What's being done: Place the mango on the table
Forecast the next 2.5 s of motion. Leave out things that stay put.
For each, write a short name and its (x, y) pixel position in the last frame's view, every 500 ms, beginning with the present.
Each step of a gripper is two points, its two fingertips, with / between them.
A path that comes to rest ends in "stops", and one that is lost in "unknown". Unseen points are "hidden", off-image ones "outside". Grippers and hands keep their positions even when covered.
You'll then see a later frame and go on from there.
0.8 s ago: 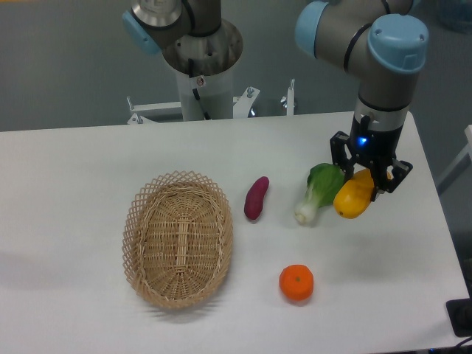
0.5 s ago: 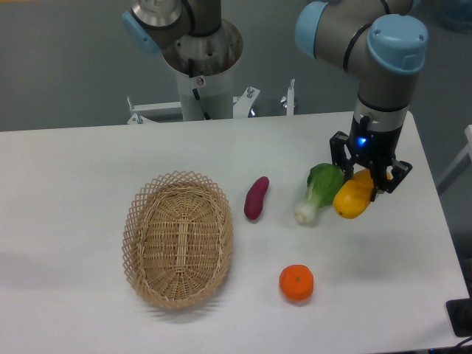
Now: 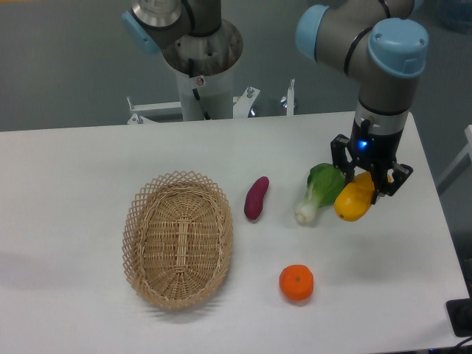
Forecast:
yellow mango: (356, 195) (355, 226) (355, 257) (342, 257) (335, 258) (340, 262)
gripper: (372, 200)/(350, 188) (377, 221)/(355, 210) (371, 260)/(351, 248) (356, 262)/(338, 250) (350, 259)/(331, 246) (366, 262)/(331, 239)

